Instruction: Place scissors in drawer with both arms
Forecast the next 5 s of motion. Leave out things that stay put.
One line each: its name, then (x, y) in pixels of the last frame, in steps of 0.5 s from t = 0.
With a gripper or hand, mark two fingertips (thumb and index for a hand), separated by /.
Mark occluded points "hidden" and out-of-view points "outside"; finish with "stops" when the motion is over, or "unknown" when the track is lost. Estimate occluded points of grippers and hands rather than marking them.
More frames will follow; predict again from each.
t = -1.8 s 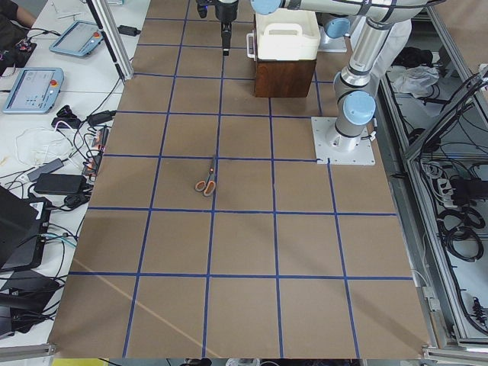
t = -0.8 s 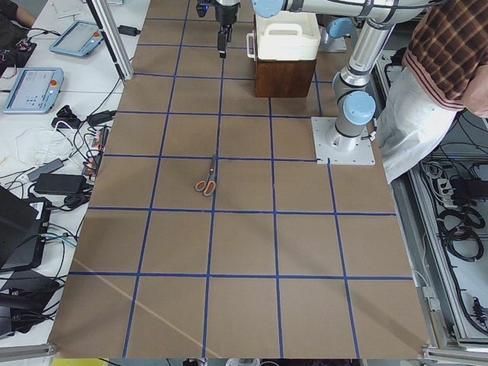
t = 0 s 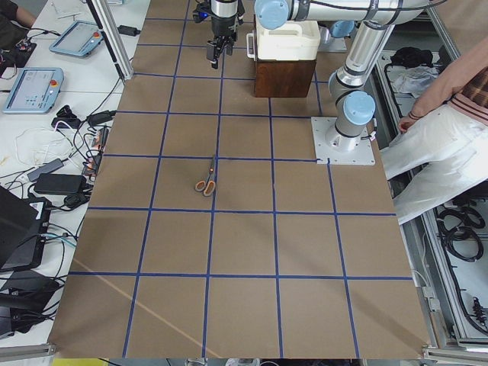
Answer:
wooden drawer with white handle: (271, 53) (271, 53) (271, 53) (271, 53) (271, 53) (271, 53) (271, 53) (271, 53) (271, 53) (265, 52) (258, 51)
human hand: (400, 128)/(403, 133) (391, 115)/(394, 120) (382, 101)/(385, 106) (376, 91)/(378, 96) outside outside outside outside outside outside outside
robot's left gripper: (214, 71)/(229, 59) (213, 84)/(235, 76) (213, 115)/(238, 111) (200, 138)/(224, 140) (200, 151)/(221, 156) (196, 162)/(216, 167) (197, 167)/(218, 171) (204, 171)/(224, 174) (203, 174)/(222, 178) (205, 175)/(220, 177) (207, 174)/(217, 176)
robot's right gripper: (240, 25)/(226, 24) (245, 24)/(231, 24) (244, 31)/(229, 32) (245, 40)/(229, 45) (245, 41)/(229, 48) (248, 42)/(233, 50) (252, 44)/(237, 52) (253, 45)/(239, 53) (251, 48)/(240, 54) (246, 48)/(236, 53) (235, 50)/(226, 54)

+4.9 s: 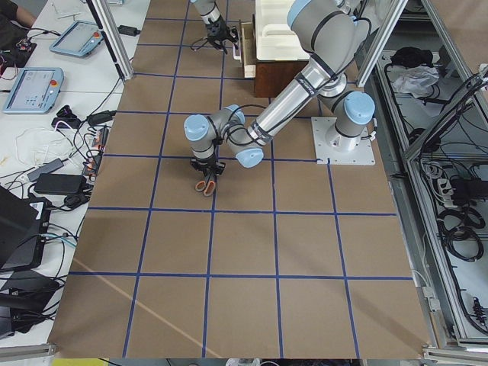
orange-handled scissors: (207, 181) (207, 180) (207, 180) (205, 165) (201, 145) (207, 123) (214, 101) (220, 80) (220, 71) (218, 61) (223, 52)
wooden drawer with white handle: (259, 51) (251, 51) (243, 52) (239, 52) stops
robot's left gripper: (207, 174)/(217, 176) (208, 175)/(217, 177) (208, 174)/(215, 175) (205, 169)/(211, 171) (202, 142)/(209, 143) (206, 110)/(213, 111) (215, 85)/(223, 85) (218, 79)/(226, 78) (218, 69)/(225, 69) (215, 59)/(222, 59) (220, 48)/(226, 48)
robot's right gripper: (237, 50)/(228, 54) (227, 51)/(218, 55) (220, 52)/(210, 55) (215, 53)/(205, 56) (213, 53)/(202, 56) (211, 53)/(200, 55) (210, 33)/(192, 34) (218, 9)/(202, 4) outside outside outside

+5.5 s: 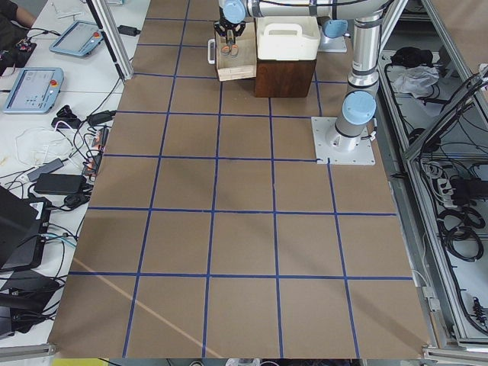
orange-handled scissors: (230, 46) (234, 50) (238, 54) (240, 56) stops
robot's left gripper: (228, 43)/(234, 43) (234, 49)/(240, 48) (237, 53)/(243, 52) (238, 53)/(245, 52) (232, 48)/(247, 46) (216, 38)/(236, 37) (214, 44)/(235, 42) (215, 52)/(235, 45) (219, 58)/(234, 46) (223, 68)/(231, 53) (229, 63)/(231, 47)

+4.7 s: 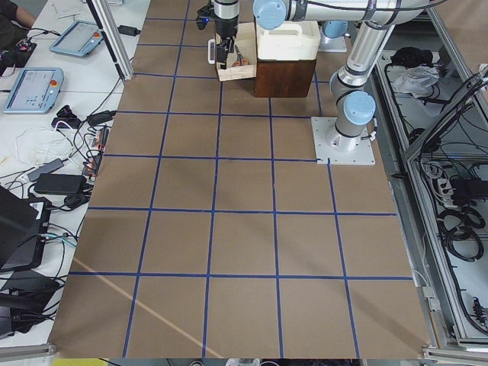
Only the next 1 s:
robot's left gripper: (225, 69)/(230, 54) (231, 61)/(232, 45) (233, 59)/(234, 44)

